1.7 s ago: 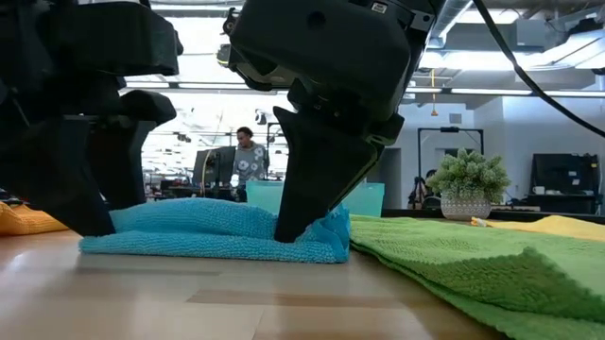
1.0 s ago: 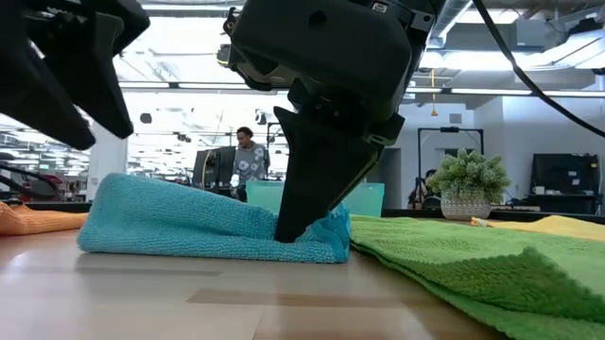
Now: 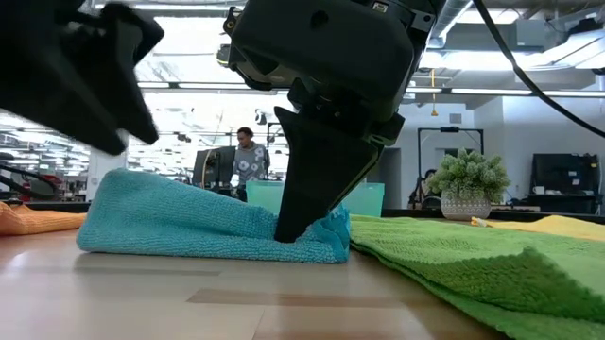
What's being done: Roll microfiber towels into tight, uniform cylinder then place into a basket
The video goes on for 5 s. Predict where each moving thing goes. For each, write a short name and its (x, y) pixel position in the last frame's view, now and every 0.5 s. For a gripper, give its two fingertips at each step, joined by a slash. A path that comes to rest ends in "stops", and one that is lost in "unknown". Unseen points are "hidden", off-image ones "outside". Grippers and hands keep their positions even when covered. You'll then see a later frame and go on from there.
blue microfiber towel: (208, 223) (213, 227) (212, 226) (213, 228) (215, 230) (219, 231) (222, 231) (226, 231) (230, 228) (233, 224) (233, 223)
robot's left gripper: (155, 147)/(125, 158) (152, 217)/(126, 231) (162, 160)/(138, 172) (146, 193)/(125, 203) (146, 210)/(146, 211) (150, 220)/(150, 220) (144, 245)/(144, 245) (142, 249)/(141, 249) stops
robot's right gripper: (291, 260)/(293, 259) (291, 260)/(293, 259) (292, 261)/(294, 259) (292, 261)/(294, 259) (293, 261)/(294, 260) (291, 255)/(294, 254) (289, 251)/(292, 249) (278, 253)/(291, 247) (317, 167)/(310, 173) (414, 159)/(385, 143) (470, 162)/(456, 155)

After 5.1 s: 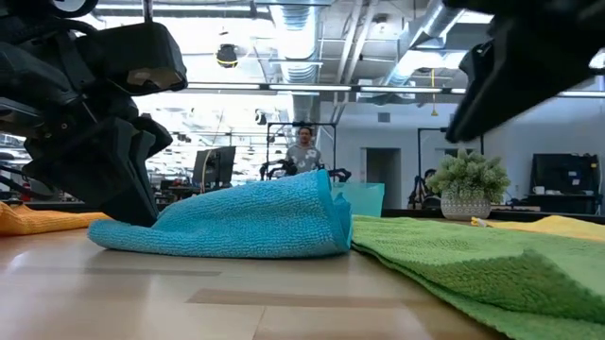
blue microfiber towel: (233, 223) (233, 223) (233, 223) (233, 223) (229, 226) (225, 230) (222, 230) (223, 230) (222, 227) (216, 223) (210, 208)
robot's left gripper: (140, 250)/(140, 250) (139, 251)/(139, 251) (137, 252)/(137, 252) (137, 252)/(137, 252) (135, 253)/(135, 253) (135, 253)/(135, 253) (135, 254)/(135, 254) (142, 249)/(141, 249) (142, 233)/(142, 233) (128, 204)/(128, 204) (138, 143)/(138, 143)
robot's right gripper: (463, 139)/(450, 140) (413, 147)/(406, 157) (371, 84)/(346, 108) (355, 156)/(322, 143) (305, 162)/(285, 150) (312, 245)/(288, 215) (306, 255)/(304, 236) (303, 250)/(305, 250) (305, 255)/(306, 257) (299, 249)/(301, 252) (301, 246)/(303, 249)

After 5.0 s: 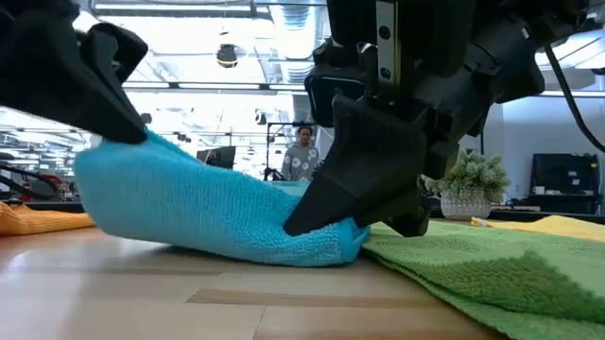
blue microfiber towel: (210, 208) (184, 212) (189, 224) (190, 223) (195, 226) (214, 233) (219, 237) (187, 233) (178, 221) stops
robot's left gripper: (138, 143)/(138, 143) (80, 176)/(80, 176) (80, 187)/(75, 187) (97, 163)/(41, 161) (92, 161)/(15, 173) (143, 245)/(109, 268) (127, 269)/(125, 271) (32, 257)/(29, 257) (5, 249)/(2, 248) (9, 235)/(7, 233) (11, 232)/(9, 230)
robot's right gripper: (301, 246)/(303, 249) (296, 234)/(297, 238) (306, 244)/(307, 248) (314, 253)/(316, 256) (311, 251)/(313, 255) (315, 251)/(316, 255) (314, 249)/(315, 254) (329, 204)/(318, 253) (373, 51)/(309, 139) (358, 54)/(294, 100) (326, 40)/(274, 84)

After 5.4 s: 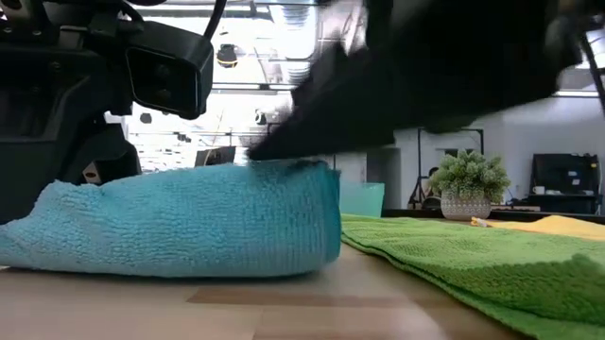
blue microfiber towel: (180, 223) (166, 228) (152, 232) (144, 234) (141, 234) (132, 225) (137, 227) (157, 229) (165, 228) (154, 230) (144, 235)
robot's left gripper: (10, 232)/(8, 231) (7, 234)/(5, 232) (0, 235)/outside (20, 244)/(5, 236) (36, 252)/outside (76, 127)/(10, 94) (84, 190)/outside (117, 237)/(82, 264) (121, 263)/(103, 278) (103, 273)/(102, 274) outside
robot's right gripper: (281, 149)/(247, 166) (251, 208)/(240, 211) (234, 215)/(239, 223) (246, 238)/(251, 243) (248, 241)/(254, 247) (249, 243)/(254, 248) (247, 242)/(253, 248) (250, 245)/(255, 250) (251, 245)/(255, 252) (255, 247)/(257, 253) (281, 218)/(254, 228)

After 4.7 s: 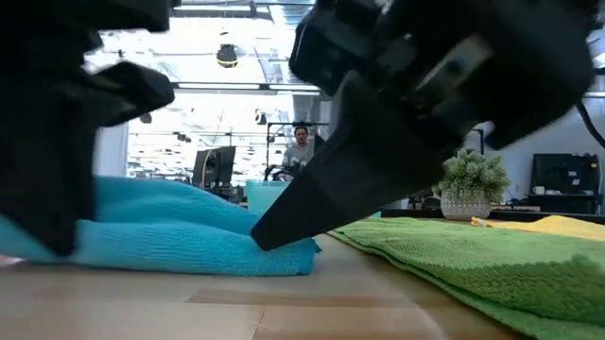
blue microfiber towel: (147, 231) (142, 238) (144, 238) (145, 238) (140, 244) (122, 229) (114, 216) (122, 213) (133, 212) (138, 212) (140, 213)
robot's left gripper: (66, 254)/(65, 255) outside outside outside outside outside outside outside outside outside outside
robot's right gripper: (259, 243)/(255, 248) (274, 126)/(232, 159) (251, 167)/(219, 149) (257, 172)/(219, 155) (244, 288)/(209, 239) (209, 322)/(198, 275) (193, 288)/(194, 287) (166, 261)/(170, 267) (142, 221)/(148, 231) (129, 196)/(135, 208) (127, 194)/(134, 207)

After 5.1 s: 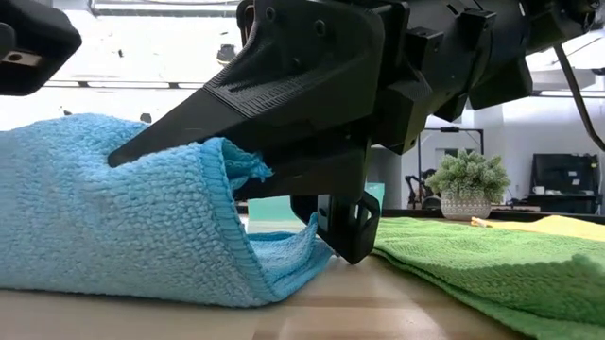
blue microfiber towel: (140, 213) (165, 222) (181, 225) (181, 231) (180, 229) (181, 225) (182, 219) (185, 212) (183, 214) (179, 221) (170, 246)
robot's left gripper: outside (57, 182)/outside (133, 180)/(80, 204) (123, 244)/(64, 268) (88, 269)/(45, 284) (77, 276)/(33, 291) (72, 280)/(29, 294) (73, 282)/(39, 293) (41, 300)/(11, 306) (48, 300)/(21, 304) (42, 302)/(12, 306)
robot's right gripper: (131, 201)/(138, 214) (162, 250)/(168, 259) (165, 252)/(171, 261) (163, 244)/(177, 269) (141, 206)/(168, 259) (133, 131)/(178, 256) (246, 138)/(252, 220) outside/(303, 78) (353, 23)/(280, 71) (316, 87)/(257, 114) (245, 250)/(240, 245)

